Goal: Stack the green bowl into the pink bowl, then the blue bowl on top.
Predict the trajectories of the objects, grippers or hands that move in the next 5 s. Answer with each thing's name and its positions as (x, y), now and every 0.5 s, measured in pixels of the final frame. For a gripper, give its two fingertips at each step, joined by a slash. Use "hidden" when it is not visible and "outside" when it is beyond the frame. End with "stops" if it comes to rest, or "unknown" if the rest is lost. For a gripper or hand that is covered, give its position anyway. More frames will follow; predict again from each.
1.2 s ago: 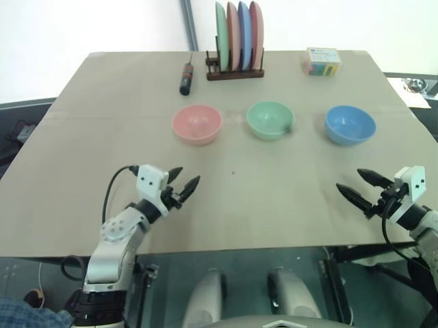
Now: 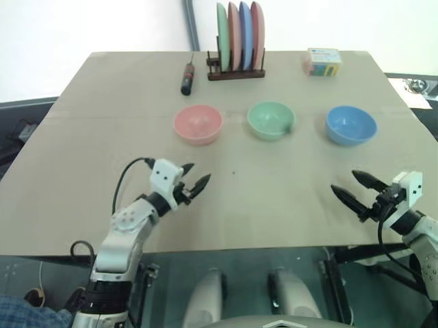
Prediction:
pink bowl: (198, 124) (198, 124) (196, 123) (193, 121) (212, 128) (245, 158) (253, 172) stops
green bowl: (270, 120) (270, 120) (270, 120) (270, 120) (270, 120) (270, 120) (270, 120) (270, 120) (270, 120) (270, 120) (267, 109)
left gripper: (194, 163)/(211, 174) (199, 129)/(215, 136) (199, 124)/(212, 130) (200, 128)/(208, 134) (216, 140)/(220, 147) (239, 172)/(239, 180) (254, 178)/(248, 200) (230, 153)/(230, 185) (179, 131)/(197, 156) (152, 132)/(180, 152) (149, 135)/(178, 155)
right gripper: (352, 171)/(331, 184) (345, 155)/(324, 172) (348, 150)/(326, 168) (353, 148)/(330, 166) (356, 146)/(332, 164) (355, 147)/(331, 165) (353, 149)/(330, 169) (350, 148)/(328, 169) (315, 127)/(299, 151) (280, 121)/(271, 142) (266, 122)/(260, 136)

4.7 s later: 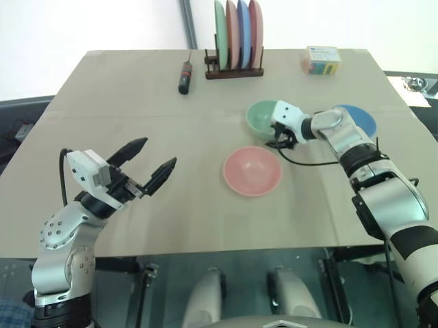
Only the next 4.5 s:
green bowl: (270, 120) (264, 102) (258, 123) (254, 162) (255, 168) stops
blue bowl: (350, 125) (350, 125) (350, 125) (350, 125) (350, 125) (350, 125) (354, 123) (299, 107) (250, 154) (257, 165)
left gripper: (147, 137)/(177, 157) (150, 134)/(179, 154) (172, 137)/(193, 161) (196, 140)/(209, 170) (208, 137)/(220, 167) (225, 131)/(236, 163) (221, 135)/(233, 167) (197, 141)/(210, 171) (190, 141)/(203, 170) (182, 154)/(199, 179)
right gripper: (272, 126)/(264, 143) (262, 119)/(257, 130) (257, 146)/(254, 155) (263, 165)/(264, 180) (320, 118)/(310, 143) (348, 134)/(337, 151) (343, 134)/(336, 141) (303, 124)/(289, 137) (253, 164)/(251, 184) (298, 143)/(292, 165)

